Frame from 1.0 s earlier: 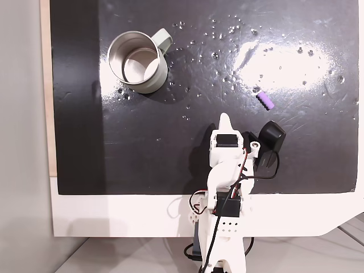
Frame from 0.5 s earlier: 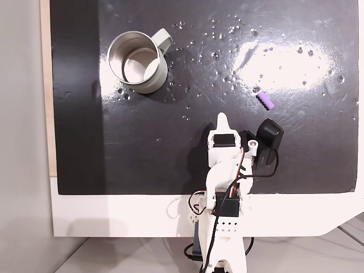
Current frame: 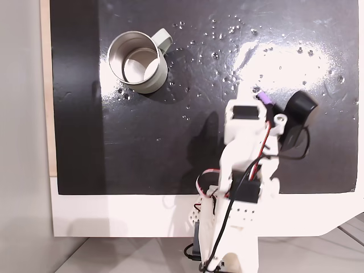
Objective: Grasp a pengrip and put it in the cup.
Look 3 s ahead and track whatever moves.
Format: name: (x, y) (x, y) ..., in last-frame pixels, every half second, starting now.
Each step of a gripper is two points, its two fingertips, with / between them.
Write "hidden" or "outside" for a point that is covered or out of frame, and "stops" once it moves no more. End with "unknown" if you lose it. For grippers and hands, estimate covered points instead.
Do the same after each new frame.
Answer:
gripper: (247, 85)/(247, 85) (267, 69)/(267, 69) (261, 93)/(264, 86) (261, 112)/(271, 93) (261, 111)/(267, 99) (254, 109)/(254, 109) (177, 125)/(177, 124)

